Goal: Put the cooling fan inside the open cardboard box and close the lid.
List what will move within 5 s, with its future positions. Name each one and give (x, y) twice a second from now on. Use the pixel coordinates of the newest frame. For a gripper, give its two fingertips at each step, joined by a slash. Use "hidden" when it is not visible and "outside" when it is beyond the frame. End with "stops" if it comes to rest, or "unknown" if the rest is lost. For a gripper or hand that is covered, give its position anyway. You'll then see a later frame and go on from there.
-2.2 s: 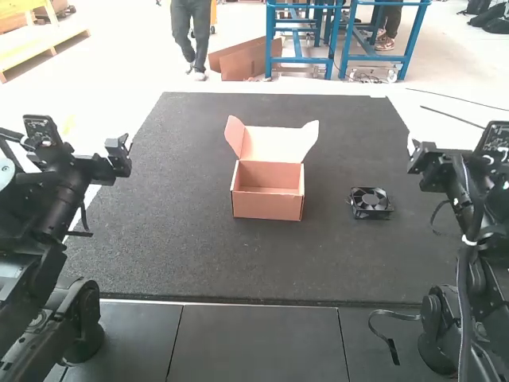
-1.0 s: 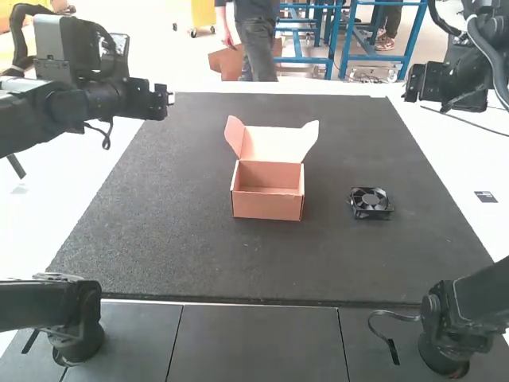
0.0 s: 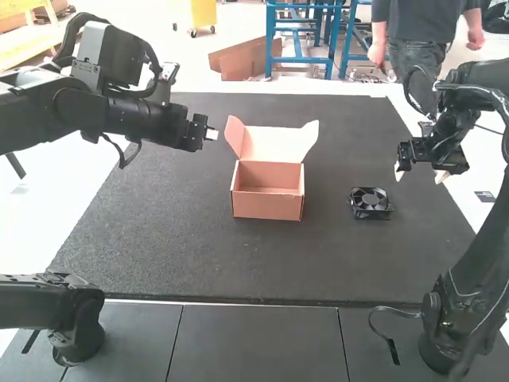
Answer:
black cooling fan: (371, 203) (371, 203) (371, 203) (371, 203) (371, 202) (373, 199) (363, 190) (332, 172) (305, 158) (294, 162) (282, 166)
robot's right gripper: (400, 176)/(436, 177) (392, 191)/(426, 192) (387, 201)/(419, 203) (385, 202)/(416, 204) (384, 202)/(413, 205) (388, 204)/(388, 204) (401, 169)/(402, 169) (383, 151)/(383, 151) (319, 167)/(319, 167) (290, 168)/(290, 168) (291, 166)/(291, 166)

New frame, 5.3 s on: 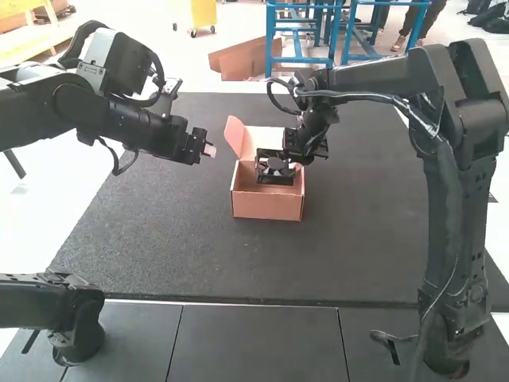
black cooling fan: (275, 168) (270, 185) (267, 196) stops
robot's left gripper: (177, 147)/(214, 152) (177, 146)/(214, 152) (179, 139)/(216, 144) (172, 129)/(209, 126) (172, 138)/(208, 134) (170, 139)/(205, 136) (183, 133)/(216, 129) (203, 133)/(235, 129) (204, 131)/(236, 128) (203, 132)/(235, 128) (206, 128)/(238, 124)
robot's right gripper: (292, 167)/(292, 167) (285, 180)/(285, 180) (266, 175)/(296, 179) (281, 102)/(311, 109) (308, 123)/(338, 119) (306, 119)/(336, 116) (304, 125)/(331, 124) (300, 119)/(325, 120) (307, 120)/(315, 120) (306, 125)/(311, 126) (307, 127)/(307, 127)

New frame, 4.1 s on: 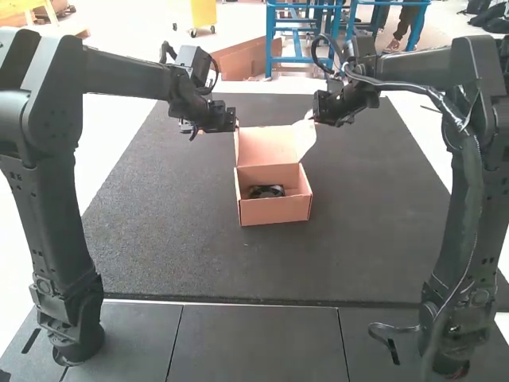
robot's left gripper: (204, 132)/(235, 128) (203, 132)/(235, 129) (210, 127)/(242, 123) (213, 136)/(245, 133) (210, 143)/(243, 140) (208, 149)/(241, 147) (205, 157)/(238, 155) (202, 163)/(235, 162) (199, 167)/(233, 167) (187, 158)/(222, 157) (192, 155)/(226, 155)
robot's right gripper: (307, 120)/(314, 121) (307, 125)/(310, 126) (308, 127)/(308, 127) (309, 131)/(309, 131) (306, 139)/(306, 139) (302, 155)/(302, 155) (302, 168)/(302, 168) (300, 185)/(300, 185) (284, 173)/(306, 178) (302, 145)/(326, 150) (299, 139)/(325, 137)

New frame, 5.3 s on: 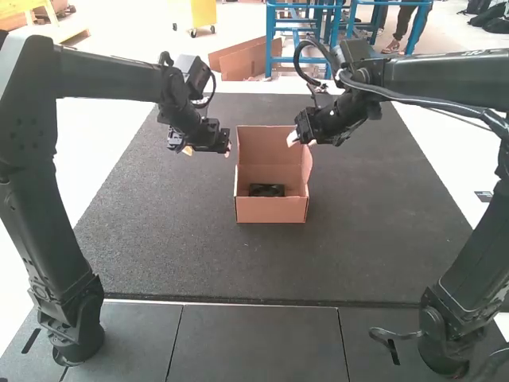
brown cardboard box: (272, 174) (271, 177) (271, 179) (271, 184) (271, 184) (271, 184) (271, 190) stops
robot's left gripper: (193, 153)/(227, 153) (201, 156)/(235, 157) (198, 163)/(232, 165) (196, 165)/(231, 168) (189, 121)/(223, 122) (235, 125)/(268, 130) (245, 145)/(277, 153) (245, 164)/(276, 174) (247, 168)/(278, 178) (248, 164)/(279, 174) (217, 90)/(254, 94)
robot's right gripper: (291, 143)/(308, 141) (299, 147)/(306, 147) (305, 168)/(308, 168) (309, 179)/(309, 179) (293, 160)/(322, 159) (315, 118)/(347, 120) (322, 105)/(355, 109) (328, 113)/(361, 120) (333, 129)/(367, 135) (335, 127)/(368, 132) (362, 78)/(398, 79)

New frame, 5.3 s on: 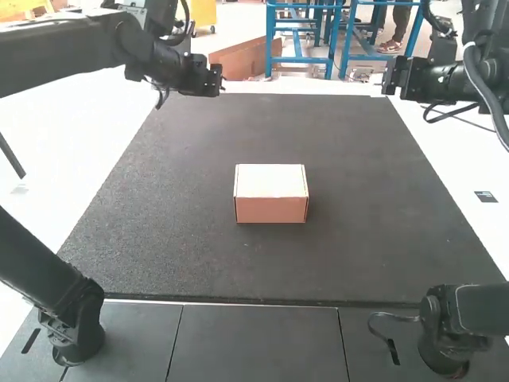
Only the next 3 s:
robot's left gripper: (186, 88)/(224, 88) (148, 104)/(188, 102) (109, 125)/(152, 121) (90, 117)/(138, 118) (107, 132)/(154, 142) (131, 147)/(172, 163) (113, 175)/(153, 177)
robot's right gripper: (374, 81)/(411, 83) (382, 96)/(419, 101) (383, 126)/(420, 131) (386, 142)/(425, 147) (382, 169)/(419, 173) (382, 171)/(420, 174) (387, 185)/(426, 188)

